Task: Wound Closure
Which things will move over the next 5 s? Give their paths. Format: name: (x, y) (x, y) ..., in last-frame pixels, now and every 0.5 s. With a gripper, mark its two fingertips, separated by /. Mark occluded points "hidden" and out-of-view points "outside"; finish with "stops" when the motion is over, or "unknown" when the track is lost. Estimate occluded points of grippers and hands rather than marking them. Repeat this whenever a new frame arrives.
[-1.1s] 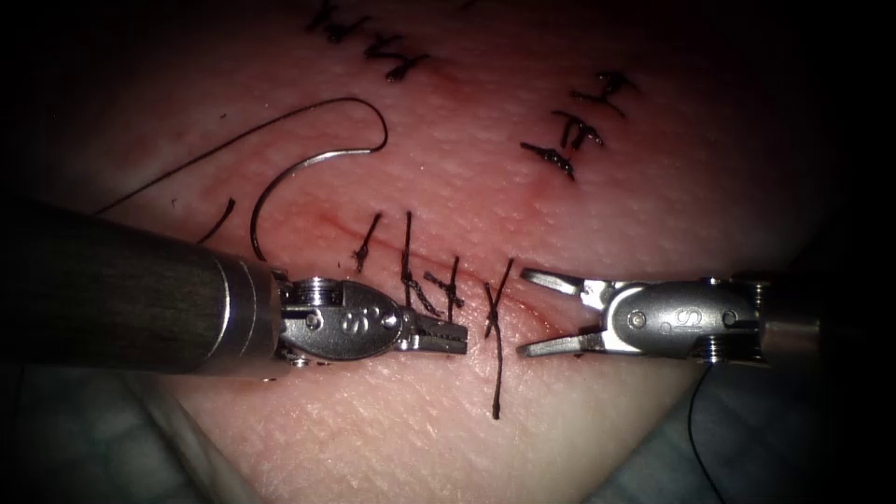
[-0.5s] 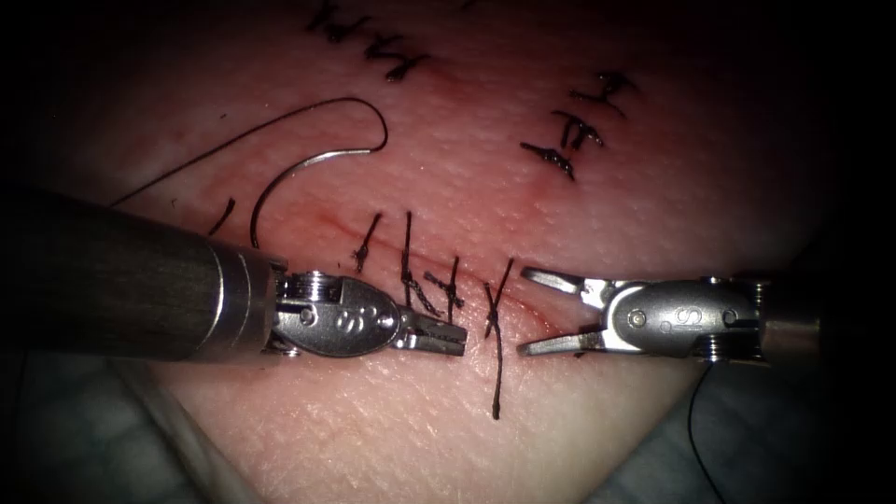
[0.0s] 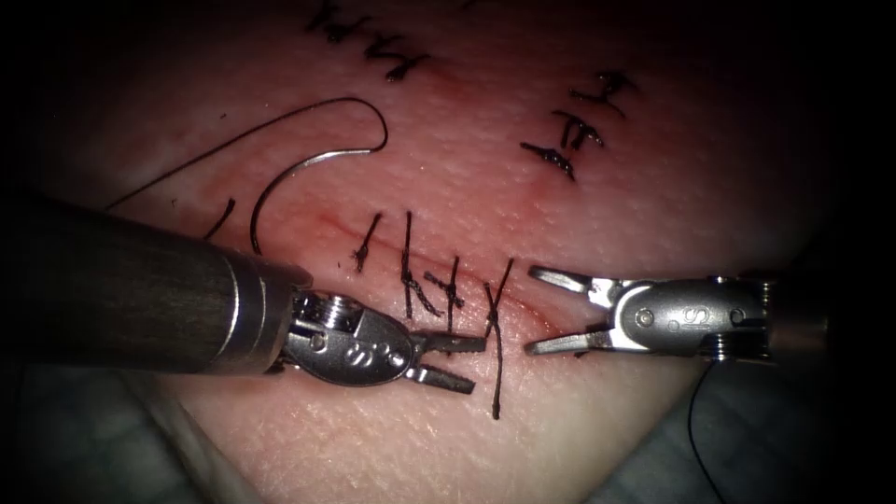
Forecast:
left gripper: (486, 344)/(473, 388) (497, 367)/(465, 448) (509, 375)/(475, 455) (515, 385)/(491, 440) (512, 405)/(506, 416) (509, 395)/(503, 407) (506, 376)/(500, 388) (508, 379)/(501, 394) (509, 382)/(502, 397) stops
right gripper: (529, 270)/(525, 349) (535, 267)/(531, 346) (535, 268)/(531, 346) (536, 270)/(532, 347) (536, 272)/(531, 348) (528, 283)/(525, 356) (502, 306)/(503, 373) (480, 310)/(486, 374) (447, 310)/(464, 375) (419, 311)/(445, 375) (407, 312)/(437, 376)

